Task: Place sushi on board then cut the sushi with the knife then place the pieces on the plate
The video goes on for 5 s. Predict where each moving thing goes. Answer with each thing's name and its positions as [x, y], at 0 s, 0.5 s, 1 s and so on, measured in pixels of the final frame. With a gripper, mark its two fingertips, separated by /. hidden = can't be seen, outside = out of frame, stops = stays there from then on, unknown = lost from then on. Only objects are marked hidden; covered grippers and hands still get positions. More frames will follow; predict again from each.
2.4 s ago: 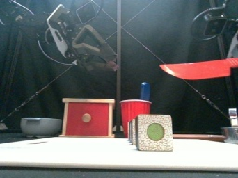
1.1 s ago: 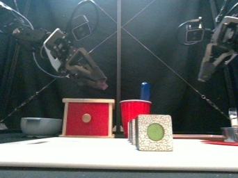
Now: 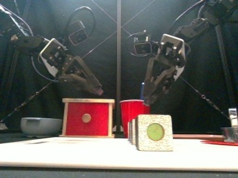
sushi piece with red centre: [137, 131] [137, 131] [137, 131] [139, 110] [156, 101] [176, 108] [176, 121] [176, 132] stops
sushi piece with green centre: [141, 132] [141, 132] [141, 132] [141, 132] [141, 132] [141, 132] [141, 132] [141, 132] [141, 132] [141, 132] [149, 118]
robot's left gripper: [94, 85]/[90, 78] [94, 85]/[89, 78] [93, 85]/[89, 78] [92, 87]/[87, 80] [91, 88]/[85, 81] [90, 88]/[85, 82] [90, 89]/[85, 83] [89, 90]/[84, 83] [89, 90]/[83, 84] stops
robot's right gripper: [139, 90]/[140, 101] [130, 104]/[132, 111] [129, 116]/[131, 120] [133, 92]/[134, 97] [159, 83]/[159, 89] [166, 108]/[168, 111] [164, 114]/[169, 117] [167, 90]/[165, 98] [138, 94]/[135, 101] [135, 114]/[133, 118] [142, 101]/[140, 105]

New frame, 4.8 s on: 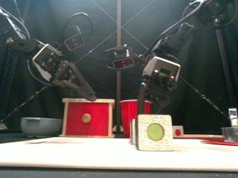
sushi piece with green centre: [141, 132] [161, 98] [173, 110] [185, 121] [197, 133] stops
sushi piece with red centre: [145, 132] [145, 132] [145, 132] [145, 132] [145, 132] [145, 132] [145, 130] [160, 116] [184, 102] [191, 110] [198, 117]
robot's right gripper: [135, 115]/[134, 118] [165, 86]/[164, 92] [180, 103]/[182, 107] [181, 114]/[185, 119] [170, 86]/[168, 98] [147, 95]/[144, 106] [135, 112]/[134, 118] [159, 89]/[158, 95] [185, 103]/[187, 106] [192, 119]/[195, 121] [191, 120]/[196, 123]

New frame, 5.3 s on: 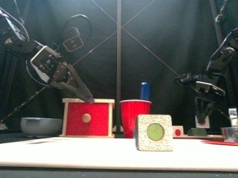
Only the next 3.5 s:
sushi piece with red centre: [202, 122] [202, 125] [203, 128] [203, 131] stops
sushi piece with green centre: [154, 133] [154, 133] [154, 133] [154, 133] [154, 133] [163, 121] [173, 111] [178, 108]
robot's right gripper: [191, 120]/[196, 123] [189, 119]/[196, 123] [178, 79]/[177, 95] [154, 73]/[147, 95] [143, 96]/[138, 113] [149, 99]/[145, 108] [170, 89]/[169, 96] [169, 112]/[173, 114]

